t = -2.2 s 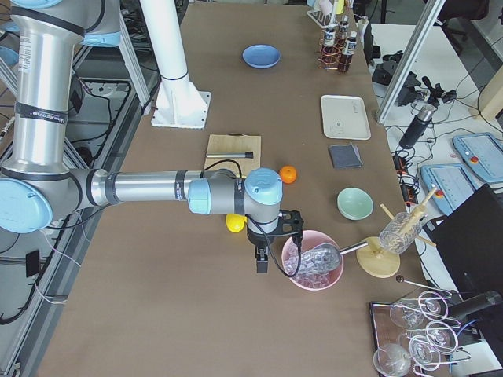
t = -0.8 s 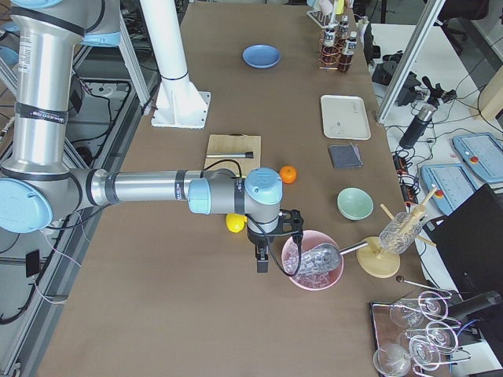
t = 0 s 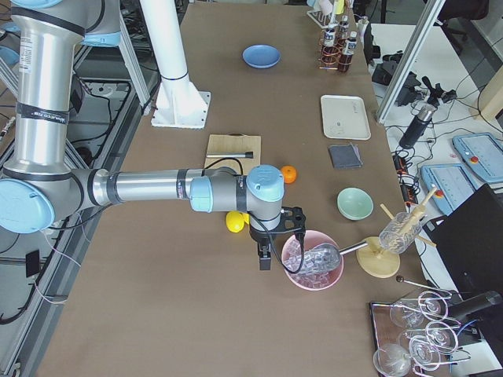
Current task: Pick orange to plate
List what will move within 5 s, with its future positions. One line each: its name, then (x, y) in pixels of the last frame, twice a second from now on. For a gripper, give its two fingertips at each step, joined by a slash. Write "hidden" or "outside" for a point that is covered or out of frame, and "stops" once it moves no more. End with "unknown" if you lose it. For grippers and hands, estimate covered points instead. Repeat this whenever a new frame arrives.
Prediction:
blue plate: (261, 56) (261, 56) (261, 56) (261, 56) (261, 56) (261, 56) (262, 56) (263, 57) (275, 64) (286, 74) (279, 93)
robot's left gripper: outside outside (287, 1)/(284, 7) (275, 28)/(272, 31) (268, 42)/(266, 45) (266, 46)/(264, 48) (265, 47)/(264, 48) (265, 48)/(265, 48) (272, 52)/(272, 52) (285, 70)/(285, 70) (277, 91)/(277, 92)
robot's right gripper: (264, 238)/(266, 265) (279, 228)/(285, 254) (288, 204)/(290, 228) (291, 184)/(290, 205) (291, 179)/(291, 200) stops

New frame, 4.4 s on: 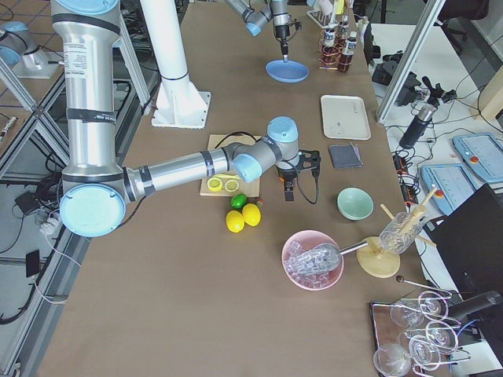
blue plate: (287, 71) (280, 89) (274, 107) (273, 111) stops
orange fruit: (288, 174) (288, 174) (288, 174) (288, 174) (288, 174) (288, 174) (288, 174) (288, 174) (287, 170) (287, 162) (280, 136)
robot's left gripper: (284, 64)/(284, 64) (279, 89)/(279, 89) (271, 97)/(271, 97) (275, 88)/(275, 92) (289, 43)/(288, 50) (290, 3)/(286, 9) outside/(281, 2) outside/(279, 2) stops
robot's right gripper: (291, 179)/(291, 200) (292, 178)/(292, 199) (292, 178)/(292, 199) (293, 175)/(293, 196) (300, 166)/(300, 185) (299, 154)/(299, 170) (296, 162)/(296, 178) (289, 165)/(289, 181) (286, 167)/(287, 181) (286, 147)/(286, 159) (280, 113)/(276, 122)

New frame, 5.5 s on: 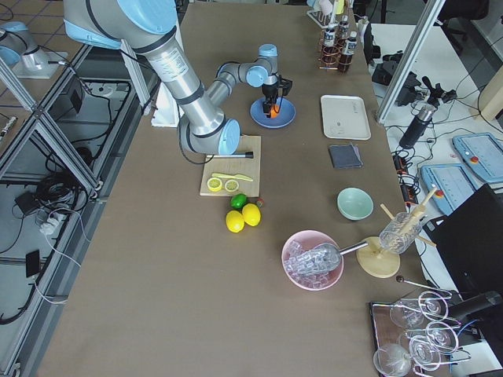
robot's right gripper: (273, 109)/(269, 117) (273, 108)/(268, 116) (289, 99)/(285, 111) (313, 118)/(313, 133) (307, 183)/(314, 203) (279, 230)/(286, 257) (264, 245)/(268, 273) stops

